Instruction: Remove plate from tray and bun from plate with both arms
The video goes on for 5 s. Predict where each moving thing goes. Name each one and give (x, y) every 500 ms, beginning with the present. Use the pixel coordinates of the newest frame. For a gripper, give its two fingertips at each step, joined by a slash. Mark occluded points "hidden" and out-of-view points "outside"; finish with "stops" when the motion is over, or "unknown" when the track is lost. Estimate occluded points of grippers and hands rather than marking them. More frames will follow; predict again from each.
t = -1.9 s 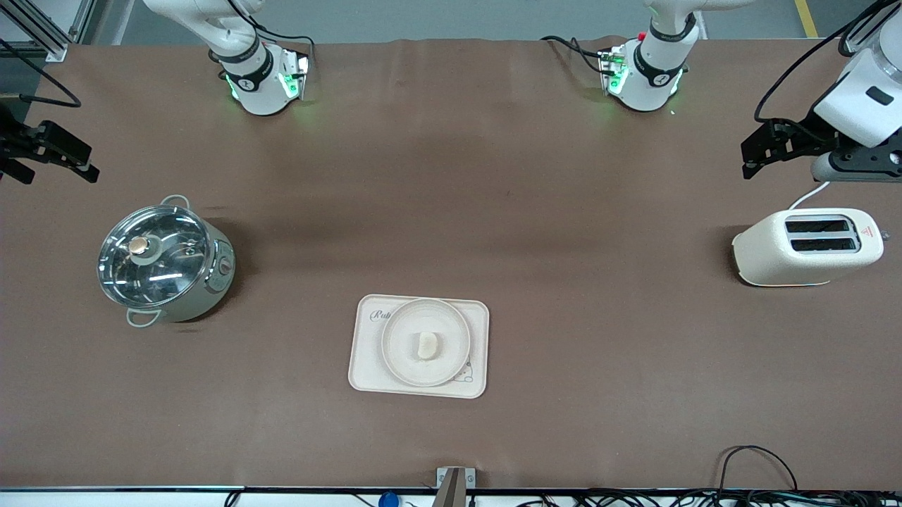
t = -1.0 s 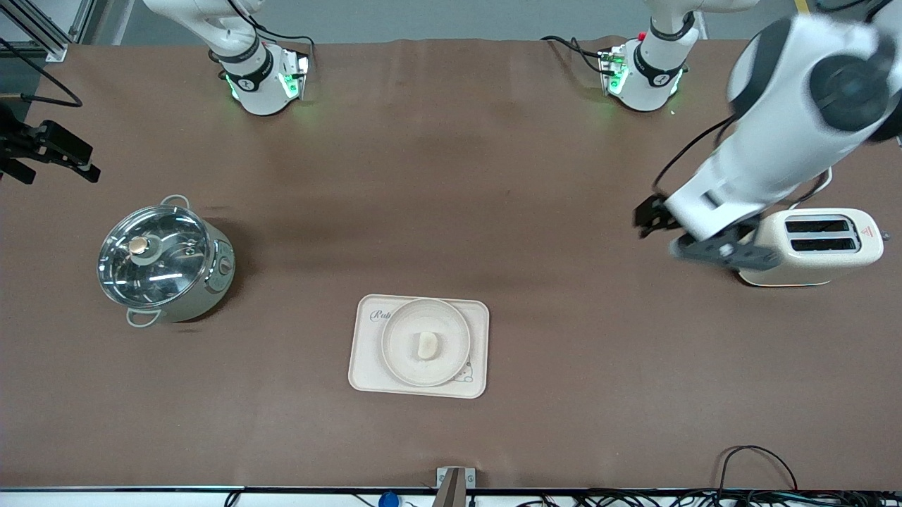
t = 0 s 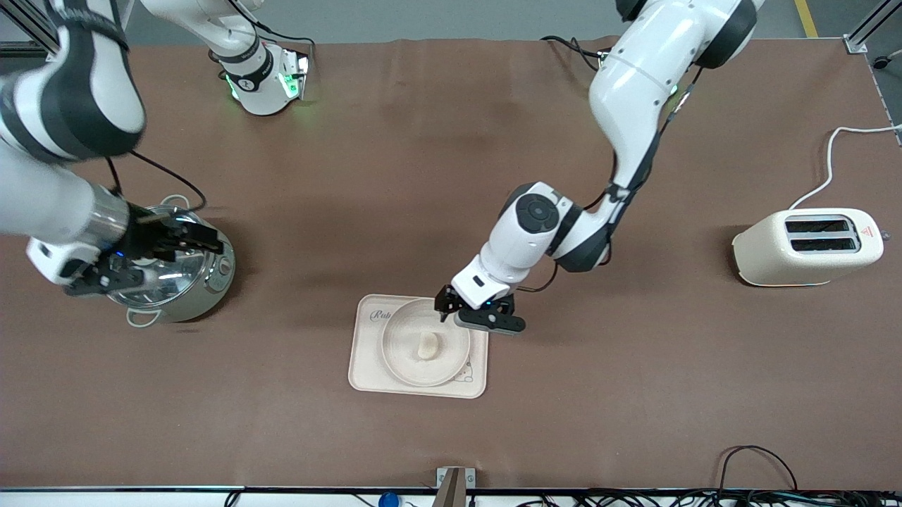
round cream plate: (426, 342) (426, 342) (426, 342) (426, 342) (431, 343) (437, 345) (443, 335) (452, 280) (460, 254) (467, 237) (467, 237)
small pale bun: (427, 345) (427, 345) (427, 345) (427, 345) (432, 345) (439, 347) (445, 339) (454, 284) (462, 259) (468, 241) (468, 241)
robot's left gripper: (442, 320)/(480, 327) (428, 328)/(467, 332) (513, 353)/(558, 353) (562, 351)/(607, 348) (559, 347)/(604, 345) (559, 346)/(604, 344) (559, 346)/(603, 343) (558, 345)/(603, 343) (555, 342)/(600, 341) (553, 341)/(597, 339) (540, 334)/(584, 333)
robot's right gripper: (177, 256)/(222, 249) (239, 276)/(283, 274) (276, 293)/(317, 298) (336, 336)/(372, 340) (373, 345)/(401, 346) (394, 348)/(396, 348) (399, 338)/(401, 338) (407, 285)/(409, 285) (421, 252)/(422, 251) (421, 244)/(431, 241) (388, 252)/(421, 247)

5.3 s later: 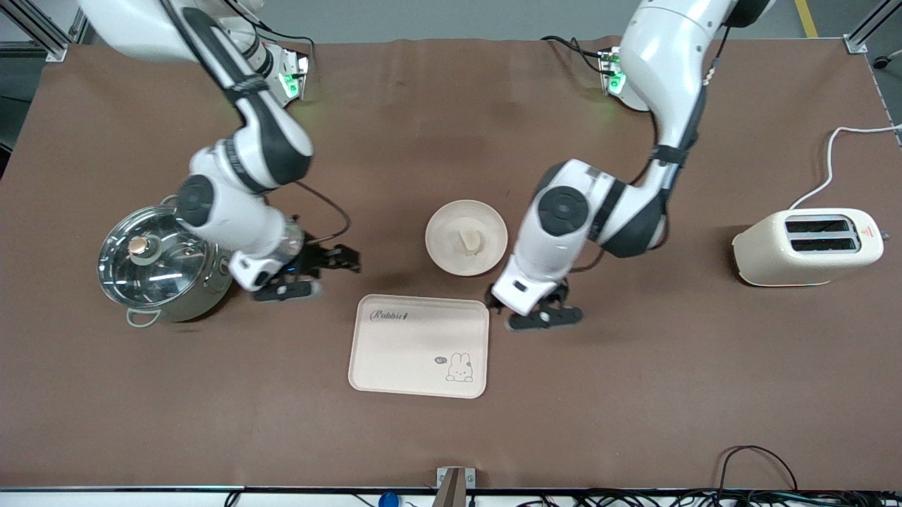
small pale bun: (468, 241) (468, 241) (468, 241) (468, 241) (468, 241) hidden hidden hidden (631, 304) stops
robot's left gripper: (498, 311)/(540, 306) (454, 262)/(488, 247) (461, 244)/(487, 225) (461, 245)/(482, 228) (465, 242)/(476, 234) (466, 246)/(474, 240) (529, 275)/(538, 268) (635, 307)/(645, 301) (629, 309)/(641, 303) (619, 322)/(652, 305) (656, 303)/(702, 289)
robot's right gripper: (318, 274)/(356, 269) (211, 268)/(255, 262) (125, 238)/(175, 231) (49, 205)/(106, 202) (29, 192)/(90, 190) (34, 185)/(94, 183) (28, 189)/(90, 187) (36, 195)/(98, 192) (36, 197)/(98, 195) (10, 192)/(73, 191) (4, 190)/(67, 189)

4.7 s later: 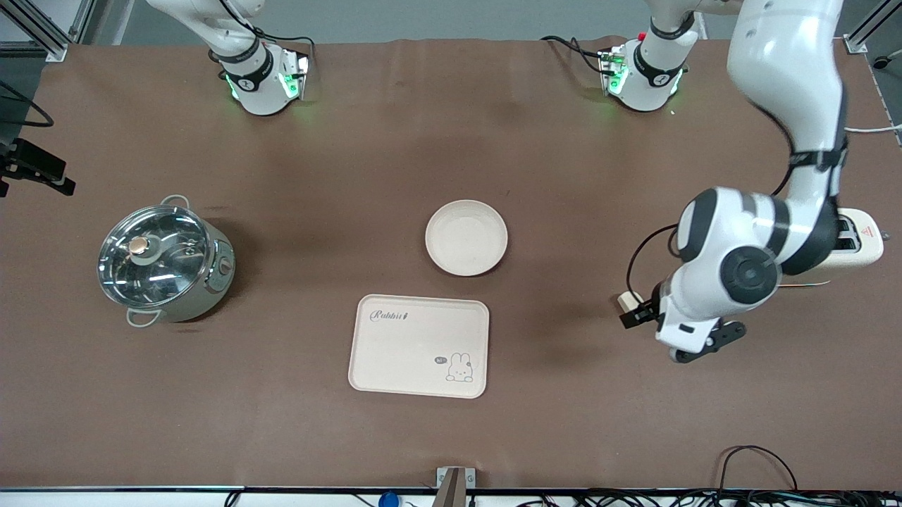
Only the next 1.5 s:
robot's left gripper: (628, 320)/(666, 301) (676, 294)/(727, 287) (740, 229)/(801, 226) (746, 166)/(807, 166)

